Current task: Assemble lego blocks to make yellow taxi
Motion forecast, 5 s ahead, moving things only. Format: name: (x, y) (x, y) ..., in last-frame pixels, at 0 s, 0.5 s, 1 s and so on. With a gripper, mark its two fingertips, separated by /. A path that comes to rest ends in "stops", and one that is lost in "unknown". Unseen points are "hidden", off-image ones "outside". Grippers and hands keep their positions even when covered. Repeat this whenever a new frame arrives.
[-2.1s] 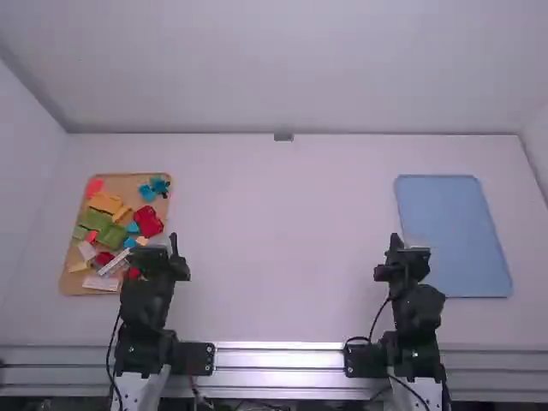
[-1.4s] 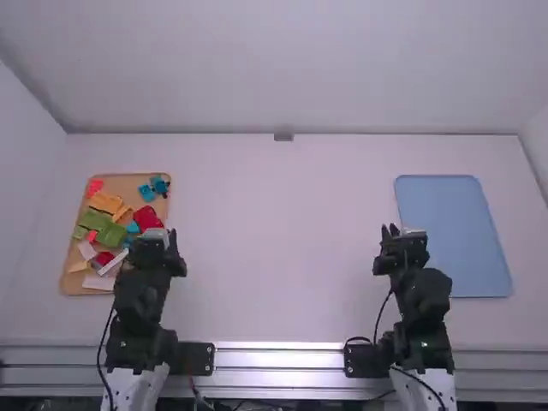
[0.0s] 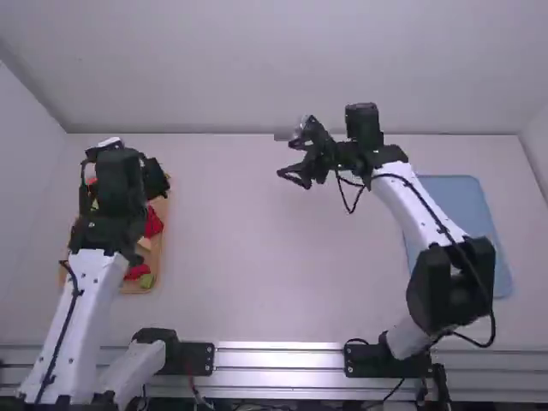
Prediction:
yellow wheeled car base: hidden (105, 203) (105, 203) (105, 203) (105, 203) (105, 203) (105, 203) (106, 203) (109, 202) (110, 201) (116, 193)
robot's left gripper: (113, 182)/(150, 165) (101, 166)/(137, 145) (115, 166)/(149, 149) (63, 209)/(90, 184) (69, 207)/(97, 177) (85, 195)/(111, 168) (105, 210)/(126, 190) (102, 211)/(119, 191) (106, 211)/(121, 191) (111, 210)/(120, 195) (101, 204)/(113, 188)
robot's right gripper: (279, 171)/(290, 144) (257, 175)/(262, 138) stops

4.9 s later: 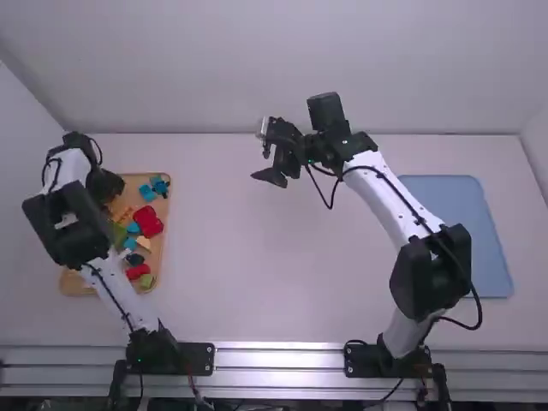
yellow wheeled car base: (108, 199) (149, 171) (261, 222) (282, 247) (283, 244) stops
robot's left gripper: (108, 211)/(119, 196) (144, 189)/(165, 185) (247, 215)/(256, 233) (270, 240)/(270, 259) (273, 241)/(272, 260) (260, 212)/(270, 243) (150, 186)/(186, 189) (91, 235)/(121, 203) (76, 265)/(92, 225) (78, 270)/(98, 231) (59, 261)/(85, 226)
robot's right gripper: (254, 175)/(260, 138) (258, 183)/(261, 147) (286, 208)/(281, 166) (307, 204)/(303, 160) (308, 203)/(304, 158) (299, 188)/(297, 142) (263, 173)/(265, 130) (252, 170)/(255, 132) (254, 168)/(258, 131) (255, 161)/(259, 124) (251, 162)/(255, 123)

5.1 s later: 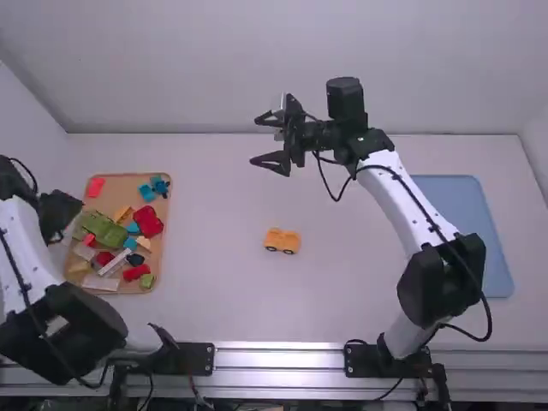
small yellow sloped brick: (79, 266) (79, 266) (79, 266) (79, 266) (79, 266) (82, 267) hidden hidden hidden (176, 193) (206, 185)
robot's left gripper: (48, 253)/(75, 217) (42, 253)/(73, 217) (35, 265)/(55, 232) (71, 272)/(80, 255) (79, 275)/(86, 258) (82, 274)/(86, 260) (83, 273)/(86, 262) (87, 271)/(88, 266) (66, 246)/(69, 239) (145, 194)/(152, 193) (213, 185)/(220, 188)
robot's right gripper: (252, 161)/(256, 123) (254, 158)/(259, 120) (254, 157)/(261, 119) (255, 158)/(261, 121) (255, 159)/(262, 122) (256, 159)/(262, 122) (256, 159)/(262, 122) (256, 159)/(262, 122) (253, 160)/(260, 123) (251, 156)/(262, 130) (252, 174)/(260, 149)

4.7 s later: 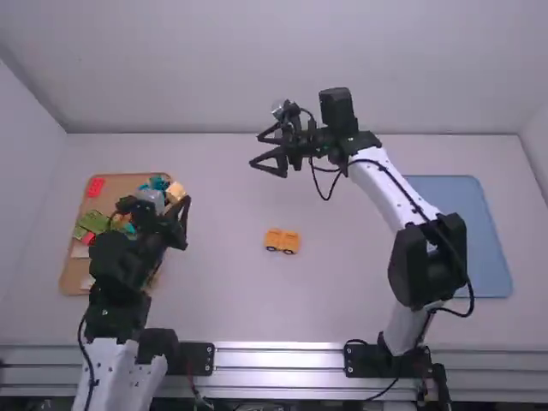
small yellow sloped brick: (176, 193) (227, 179) (268, 168) (271, 164) (275, 166) hidden hidden (333, 239) (328, 244) (323, 245) (323, 245)
robot's left gripper: (177, 195)/(185, 197) (234, 178)/(241, 181) (266, 170)/(273, 173) (270, 166)/(276, 170) (258, 159)/(290, 178) (251, 159)/(285, 175) (222, 152)/(262, 163) (215, 152)/(255, 162) stops
robot's right gripper: (252, 162)/(259, 138) (255, 173)/(266, 146) (260, 171)/(273, 155) (264, 166)/(270, 157) (266, 162)/(270, 156) (306, 182)/(316, 179) (323, 219)/(334, 220) (332, 230)/(340, 237) (331, 239)/(333, 248) (329, 232)/(331, 250) (328, 192)/(342, 218)

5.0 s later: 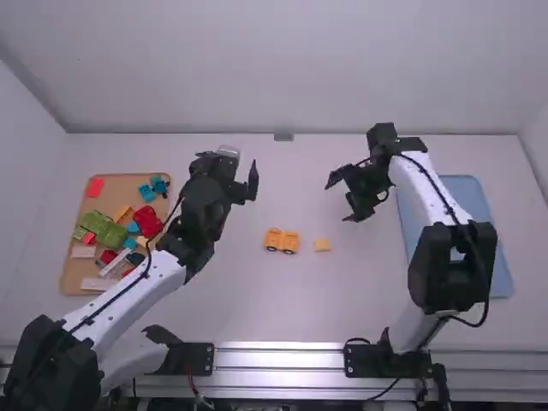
small yellow sloped brick: (323, 245) (323, 245) (323, 245) (323, 245) (323, 245) (322, 245) (319, 247) (319, 241) (313, 228) (305, 235) (298, 243)
robot's left gripper: (213, 153)/(253, 162) (243, 170)/(273, 197) (270, 211)/(272, 252) (270, 204)/(272, 241) (274, 215)/(273, 250) (278, 217)/(277, 252) (279, 220)/(278, 254) (278, 223)/(280, 255) (280, 229)/(279, 254) (282, 236)/(282, 256) (280, 247)/(281, 266)
robot's right gripper: (328, 192)/(342, 218) (310, 208)/(333, 192) (315, 216)/(317, 183) (321, 231)/(318, 197) (319, 251)/(320, 219) (323, 256)/(323, 232) (321, 250)/(320, 241) (321, 247)/(319, 239) (315, 233)/(314, 224) (301, 244)/(301, 235) (295, 254)/(296, 245)

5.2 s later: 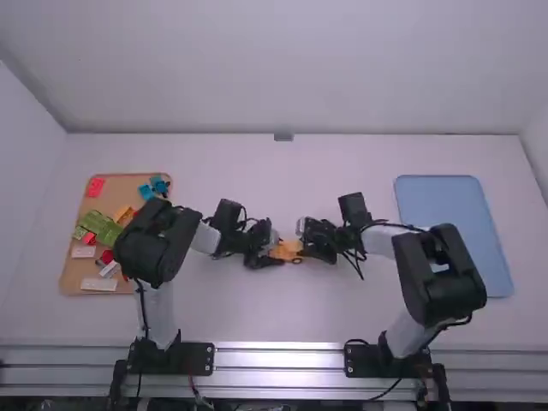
robot's left gripper: (283, 244)/(283, 263) (287, 237)/(286, 255) (286, 238)/(286, 257) (286, 240)/(285, 259) (286, 240)/(285, 259) (286, 240)/(285, 259) (286, 240)/(285, 259) (286, 240)/(285, 259) (287, 241)/(286, 260) (286, 240)/(286, 259) (284, 232)/(285, 263)
robot's right gripper: (298, 252)/(299, 243) (297, 253)/(297, 244) (303, 245)/(304, 237) (301, 249)/(301, 240) (301, 249)/(301, 240) (302, 250)/(302, 236) (296, 240)/(296, 240) (295, 245)/(295, 245) (297, 247)/(297, 247) (297, 245)/(297, 244) (303, 233)/(311, 196)

